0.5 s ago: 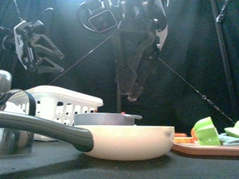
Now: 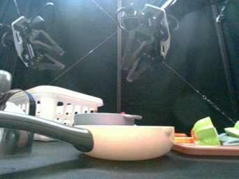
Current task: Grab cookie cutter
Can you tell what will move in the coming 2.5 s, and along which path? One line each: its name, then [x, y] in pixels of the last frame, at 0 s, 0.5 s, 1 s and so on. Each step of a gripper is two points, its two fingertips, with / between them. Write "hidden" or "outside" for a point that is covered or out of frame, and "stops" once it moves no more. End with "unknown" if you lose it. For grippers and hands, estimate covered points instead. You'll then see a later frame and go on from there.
left gripper: [63, 53]/[63, 67] [59, 37]/[67, 57] [41, 53]/[49, 73] [22, 81]/[42, 87] [11, 96]/[33, 97] [4, 104]/[28, 103]
right gripper: [125, 69]/[129, 81] [137, 53]/[134, 66] [135, 69]/[136, 71] [139, 73]/[140, 75] stops

